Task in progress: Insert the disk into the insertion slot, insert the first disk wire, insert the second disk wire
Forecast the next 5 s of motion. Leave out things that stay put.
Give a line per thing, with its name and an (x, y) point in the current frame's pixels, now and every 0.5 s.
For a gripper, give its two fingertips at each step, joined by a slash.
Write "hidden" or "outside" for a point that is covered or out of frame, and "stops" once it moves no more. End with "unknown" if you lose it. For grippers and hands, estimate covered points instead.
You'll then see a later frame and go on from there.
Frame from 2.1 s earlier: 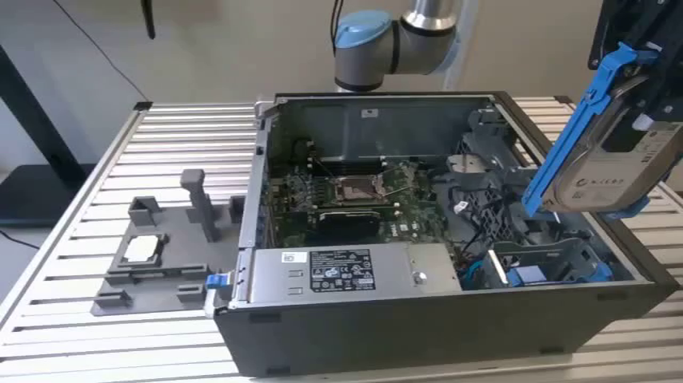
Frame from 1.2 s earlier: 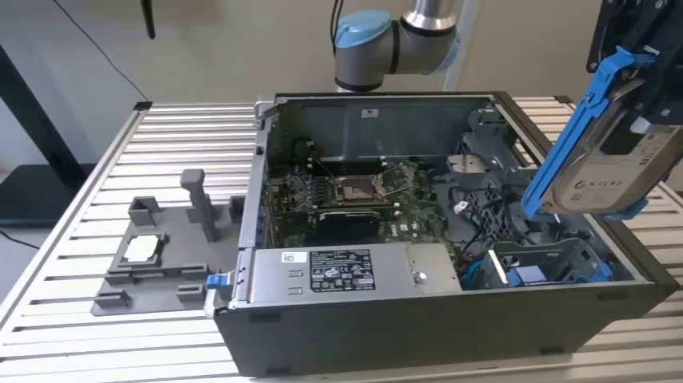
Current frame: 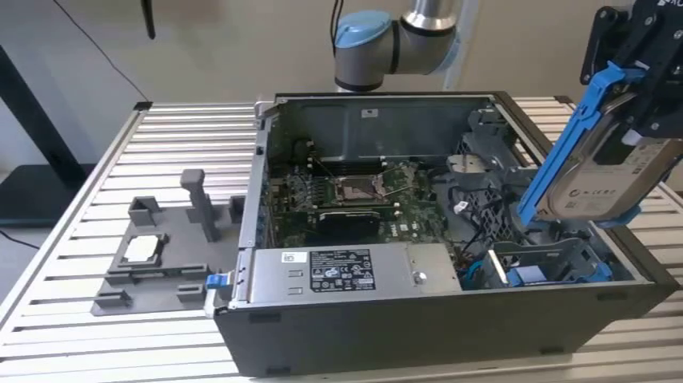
hard disk in blue caddy: (608, 156) (605, 160) (604, 161) (603, 162) (599, 166) (595, 171) (591, 176) (586, 183) (582, 192) (577, 199) (574, 204)
gripper: (588, 145)/(604, 161) (585, 149)/(601, 165) (584, 151)/(600, 167) (584, 151)/(599, 167) (583, 152)/(599, 168) (580, 157)/(595, 173) (575, 165)/(589, 181) (570, 172)/(584, 189) (565, 179)/(579, 195) (561, 185)/(575, 202) (557, 192)/(570, 208)

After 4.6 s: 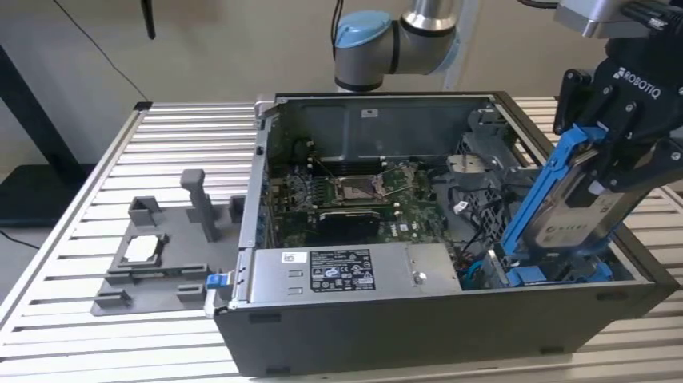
hard disk in blue caddy: (576, 200) (573, 205) (570, 211) (567, 216) (564, 221) (561, 227) (558, 232) (556, 235) (555, 236) (526, 287) (526, 287)
gripper: (560, 187)/(574, 203) (556, 193)/(570, 209) (553, 198)/(566, 214) (549, 203)/(562, 220) (545, 209)/(557, 226) (541, 215)/(553, 231) (538, 221)/(549, 237) (535, 224)/(546, 241) (535, 225)/(546, 241) (533, 221)/(549, 244) (539, 208)/(558, 235)

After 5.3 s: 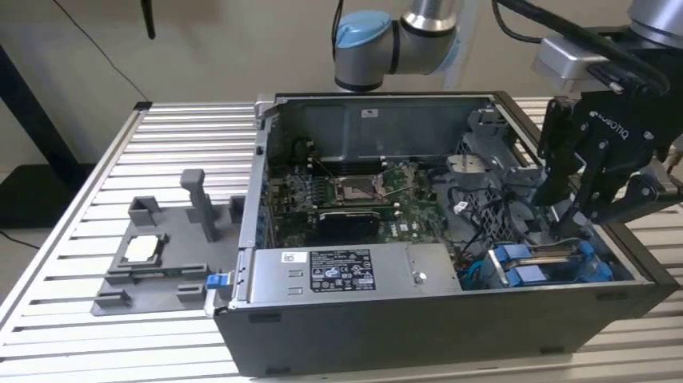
gripper: (543, 202)/(563, 229) (548, 197)/(568, 224) (557, 193)/(577, 220) (556, 190)/(576, 216) (551, 187)/(570, 212) (548, 183)/(567, 208) (548, 184)/(567, 208) (549, 185)/(568, 209) (554, 193)/(562, 204) stops

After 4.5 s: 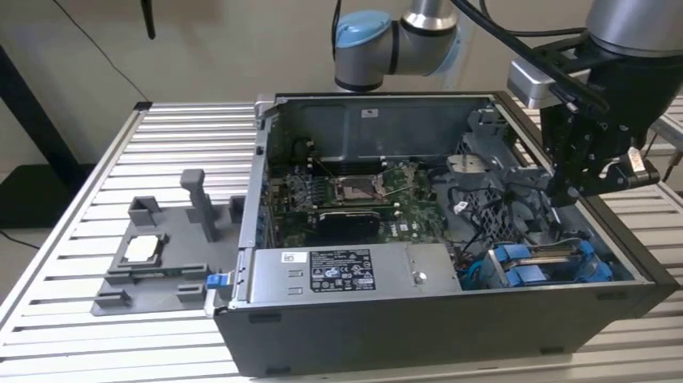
gripper: (555, 195)/(560, 202) (555, 196)/(560, 202) (555, 197)/(560, 203) (559, 201)/(564, 207) (562, 208)/(567, 215) (562, 214)/(567, 221) (562, 218)/(567, 225) (563, 221)/(568, 227) (563, 223)/(568, 230) (563, 227)/(568, 234) (562, 231)/(567, 238)

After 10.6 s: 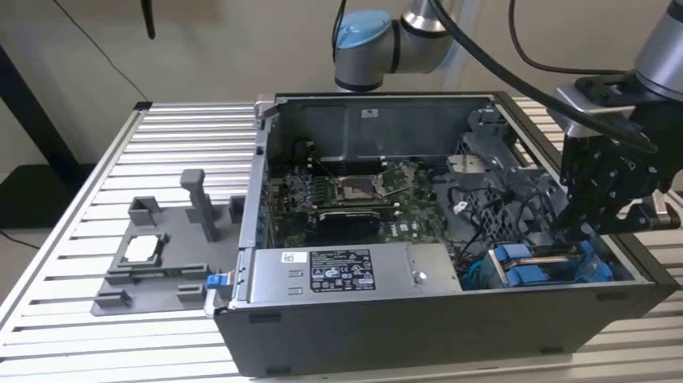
gripper: (563, 226)/(571, 238) (563, 226)/(571, 238) (562, 226)/(570, 238) (563, 224)/(571, 236) (563, 222)/(571, 234) (563, 222)/(571, 234) (562, 222)/(570, 234) (561, 222)/(569, 234) (559, 221)/(567, 233) (560, 215)/(568, 227) (556, 213)/(564, 225)

